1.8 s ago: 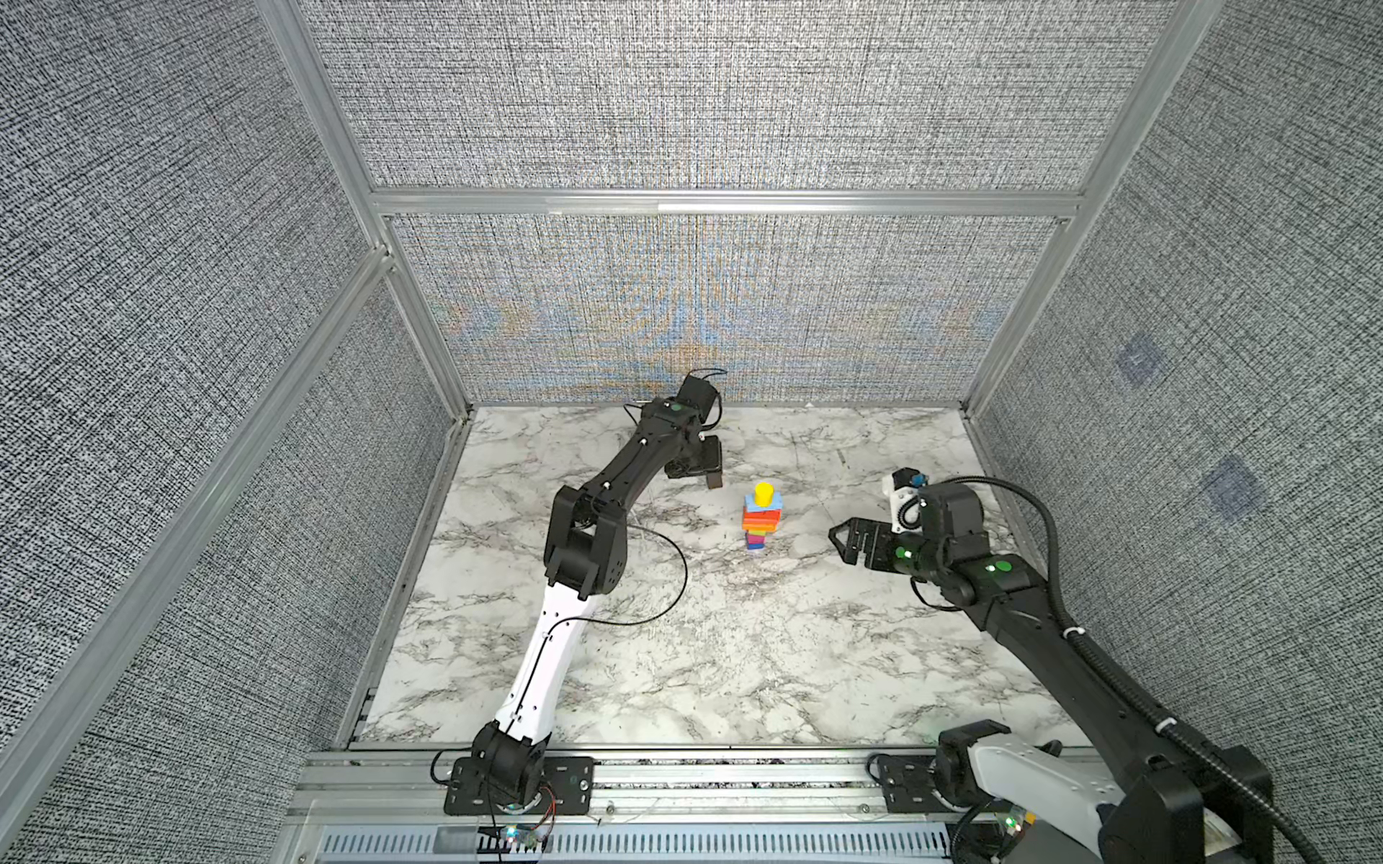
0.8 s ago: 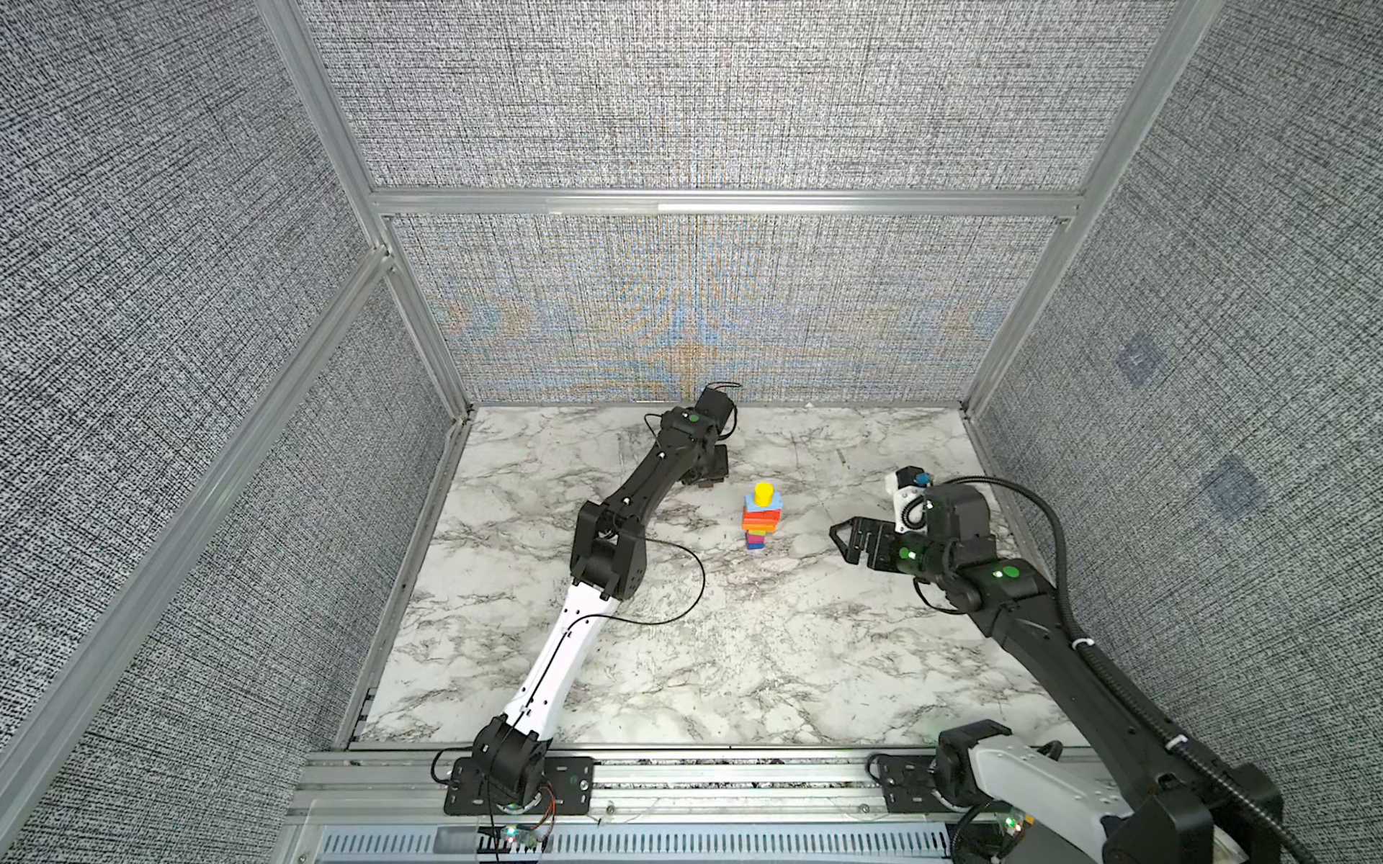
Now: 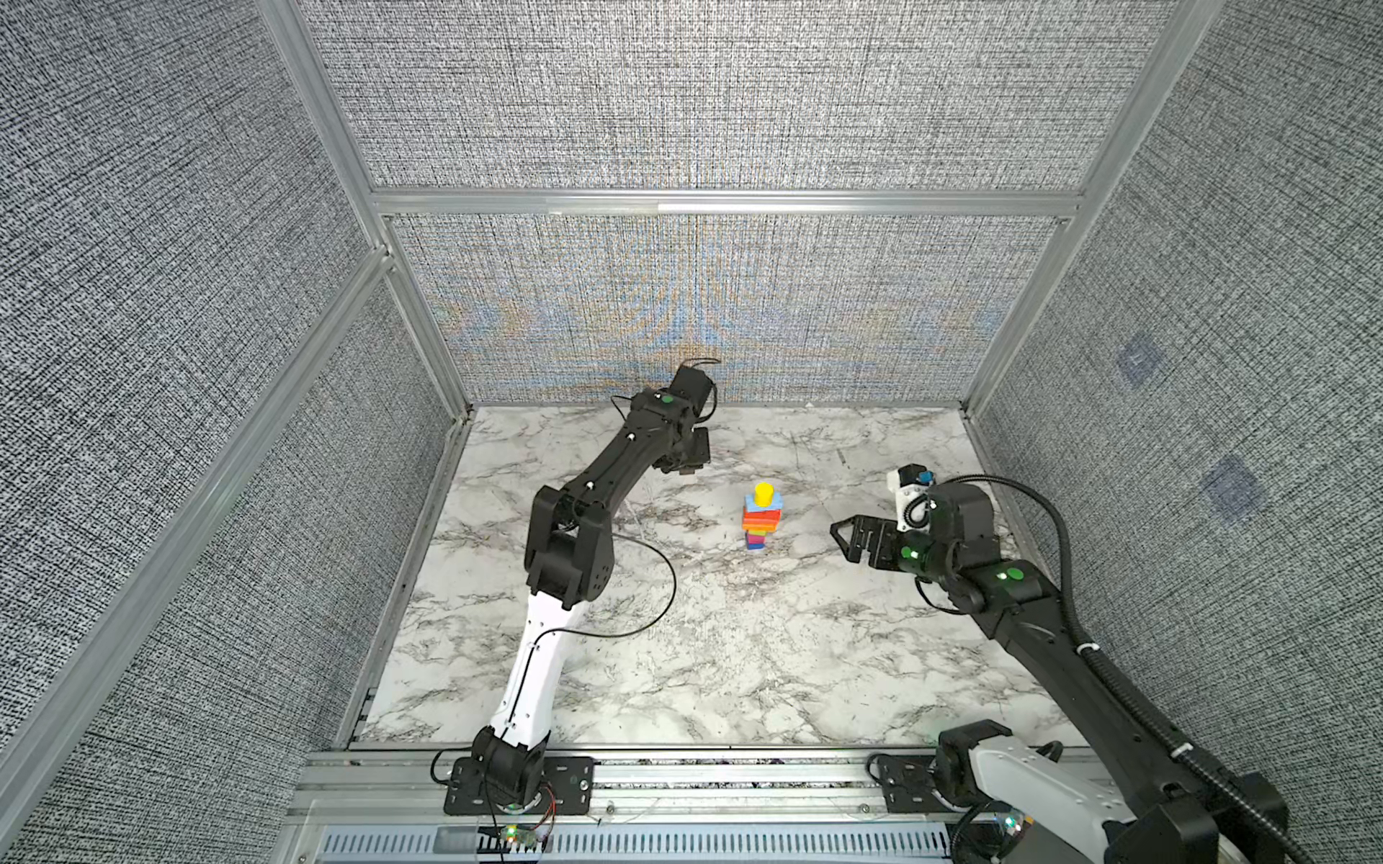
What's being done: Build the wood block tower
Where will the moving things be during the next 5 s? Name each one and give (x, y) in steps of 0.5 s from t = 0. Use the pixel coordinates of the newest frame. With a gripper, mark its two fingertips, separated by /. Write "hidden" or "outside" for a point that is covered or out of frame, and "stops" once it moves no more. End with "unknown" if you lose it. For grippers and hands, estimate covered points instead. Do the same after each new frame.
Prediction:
dark brown wood block: hidden (689, 484) (707, 461) (725, 438) (739, 419) (741, 417) (739, 417) (739, 417) (741, 417) (755, 417) (772, 446)
robot's left gripper: (681, 464)/(695, 463) (679, 484)/(693, 481) (712, 460)/(721, 456) (732, 423)/(734, 419) (736, 418)/(736, 414) (739, 416)/(739, 413) (741, 416)/(742, 413) (741, 414)/(742, 410) (740, 415)/(741, 412) (718, 421)/(724, 407) (661, 452)/(698, 438)
robot's right gripper: (832, 528)/(877, 535) (828, 528)/(863, 529) (794, 491)/(808, 489) (763, 445)/(769, 445) (752, 426)/(756, 427) (744, 420)/(746, 423) (742, 419)/(743, 421) (741, 416)/(742, 418) (745, 418)/(746, 420) (757, 417)/(759, 419) (775, 455)/(783, 454)

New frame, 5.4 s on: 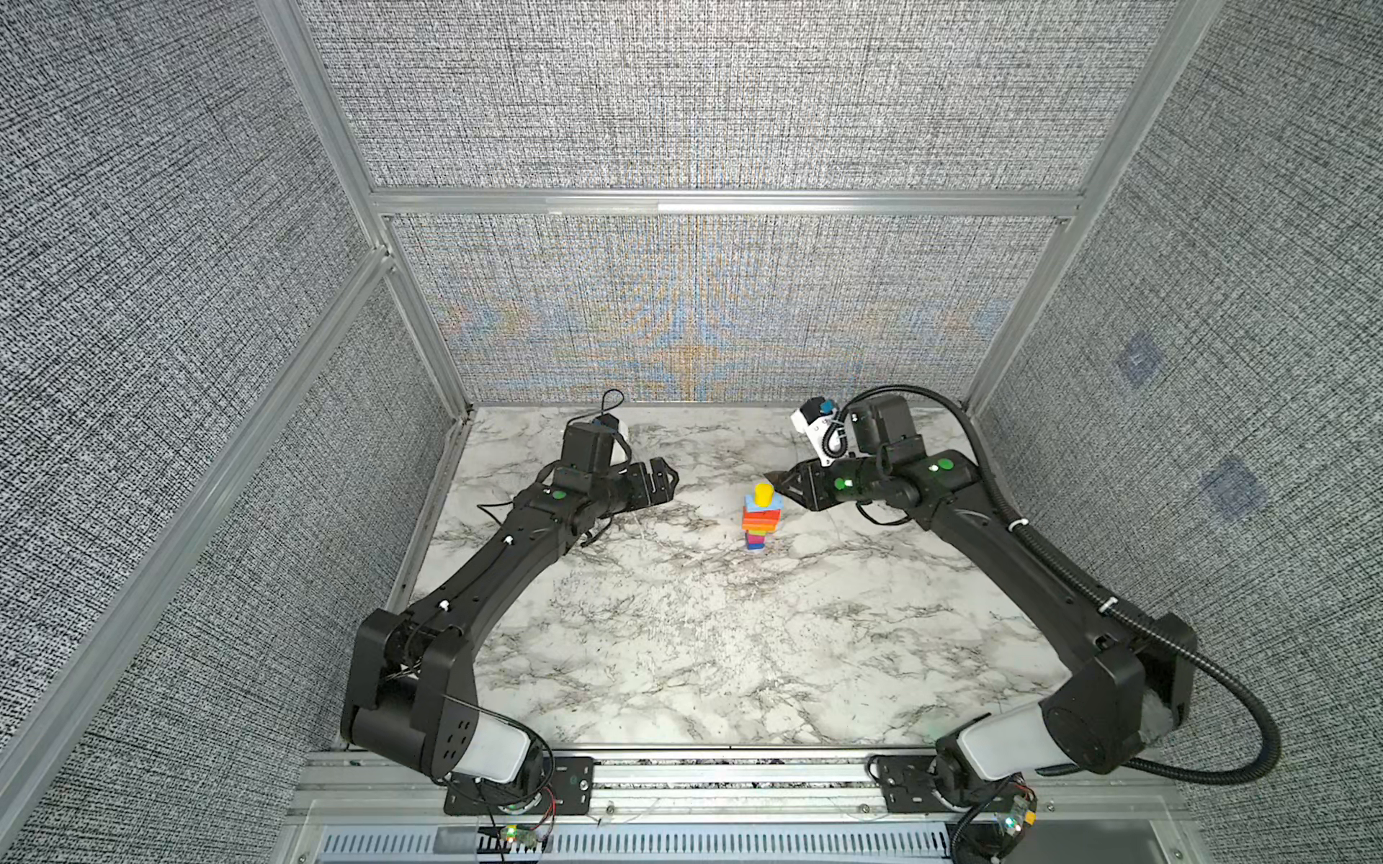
robot's left gripper: (630, 489)/(677, 477) (621, 510)/(670, 499) (623, 514)/(671, 504) (624, 511)/(672, 501) (624, 511)/(672, 501) (624, 513)/(672, 503) (624, 514)/(673, 503) (625, 513)/(673, 502) (626, 511)/(674, 500) (625, 501)/(674, 490) (586, 491)/(640, 476)
robot's right gripper: (777, 484)/(788, 481) (773, 493)/(784, 489) (768, 494)/(779, 489) (764, 492)/(776, 488) (763, 493)/(775, 488) (764, 492)/(776, 488) (764, 494)/(776, 489) (762, 496)/(775, 490) (759, 498)/(778, 489) (759, 491)/(784, 480) (792, 499)/(820, 488)

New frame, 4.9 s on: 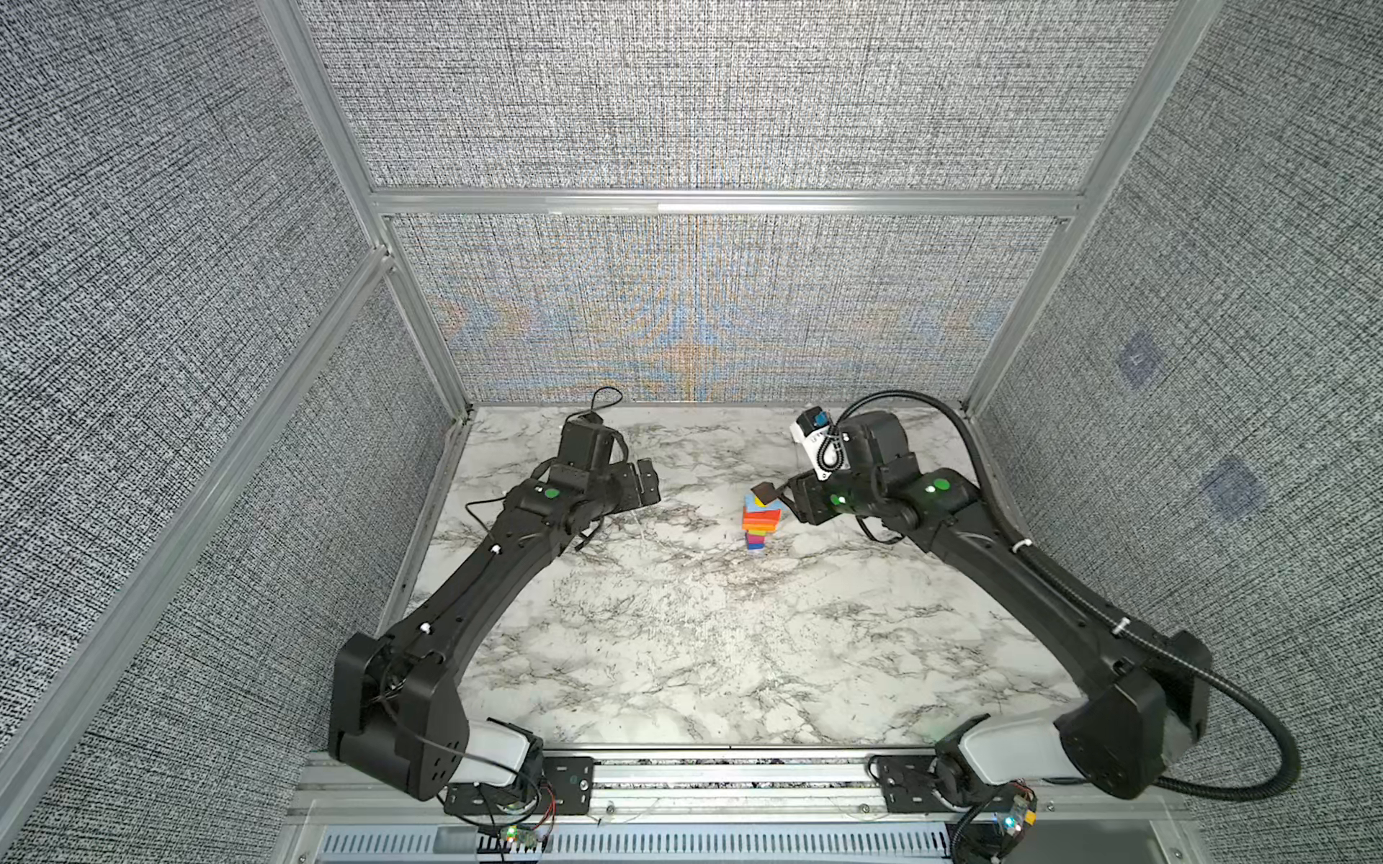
robot's left gripper: (604, 492)/(656, 478) (532, 520)/(590, 497) (480, 564)/(542, 539) (468, 552)/(528, 534) (466, 538)/(521, 522) (485, 538)/(540, 525) (495, 514)/(550, 506) (496, 527)/(550, 518) (491, 544)/(546, 533) (498, 519)/(552, 511) (501, 524)/(556, 518)
robot's right gripper: (778, 492)/(805, 480) (826, 527)/(877, 517) (857, 555)/(917, 553) (872, 558)/(933, 557) (863, 548)/(920, 543) (871, 535)/(928, 533) (879, 506)/(934, 508) (869, 520)/(921, 520) (873, 541)/(927, 542) (871, 517)/(924, 518) (879, 529)/(933, 532)

